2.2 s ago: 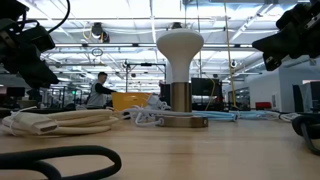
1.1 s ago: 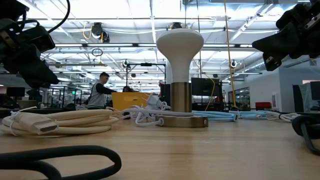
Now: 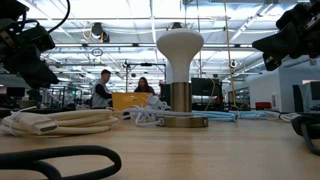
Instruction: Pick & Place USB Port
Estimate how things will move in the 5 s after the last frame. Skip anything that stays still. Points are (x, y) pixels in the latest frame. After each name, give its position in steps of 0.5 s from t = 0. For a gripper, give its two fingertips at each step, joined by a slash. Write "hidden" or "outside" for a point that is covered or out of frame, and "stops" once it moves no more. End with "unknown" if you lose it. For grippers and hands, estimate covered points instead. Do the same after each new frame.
robot's left gripper: (57, 84)/(55, 81) (57, 84)/(55, 81) (70, 88)/(68, 89) (73, 84)/(72, 86) (74, 81)/(73, 83) (79, 72)/(79, 73) (80, 69)/(81, 70) (88, 29)/(88, 24) outside outside (86, 56)/(86, 56)
robot's right gripper: (256, 54)/(256, 54) (256, 43)/(256, 44) (249, 39)/(249, 39) (247, 38)/(247, 38) (248, 29)/(248, 30) (249, 24)/(249, 24) (249, 27)/(249, 27) (249, 27)/(249, 27) (249, 27)/(249, 27) (249, 27)/(249, 27) (248, 30)/(248, 31)

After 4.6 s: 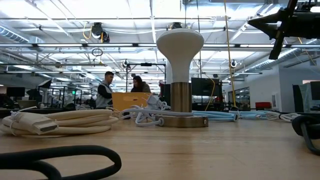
small translucent connector: hidden hidden hidden hidden hidden hidden (95, 92) (129, 67) hidden hidden hidden
robot's left gripper: outside (90, 64)/(91, 63) (88, 85)/(93, 85) (85, 102)/(94, 105) (89, 108)/(93, 110) (86, 112)/(90, 113) (92, 82)/(92, 82) (136, 79)/(136, 79) (132, 90)/(133, 89) (140, 77)/(144, 73) (134, 39)/(138, 34)
robot's right gripper: (249, 27)/(249, 28) (249, 25)/(249, 26) outside outside outside outside outside outside outside outside (232, 51)/(236, 56)

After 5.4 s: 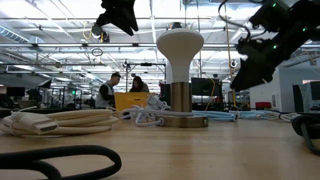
coiled light blue cable: (213, 116) (214, 115) (217, 106) (226, 61) (235, 17) (233, 1) hidden hidden hidden hidden hidden
robot's left gripper: (133, 35)/(138, 31) (133, 33)/(138, 29) (133, 32)/(138, 28) (133, 33)/(137, 29) (134, 35)/(138, 32) (171, 13)/(173, 2) outside outside outside outside outside
robot's right gripper: (230, 85)/(235, 89) (225, 105)/(230, 105) (223, 113)/(224, 113) (214, 75)/(214, 75) (242, 18)/(242, 18) outside outside outside outside outside outside

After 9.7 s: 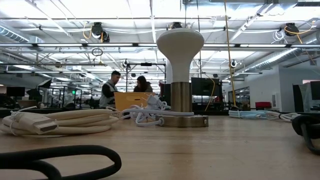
robot's left gripper: outside outside outside outside outside outside (152, 2)/outside (162, 9)/outside outside outside outside

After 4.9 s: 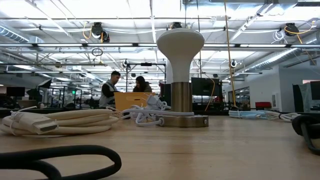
robot's right gripper: outside outside outside outside outside outside (318, 62)/outside (287, 92)/(294, 94) (285, 99)/(292, 99) (280, 116)/(287, 117) (288, 120)/(289, 120)

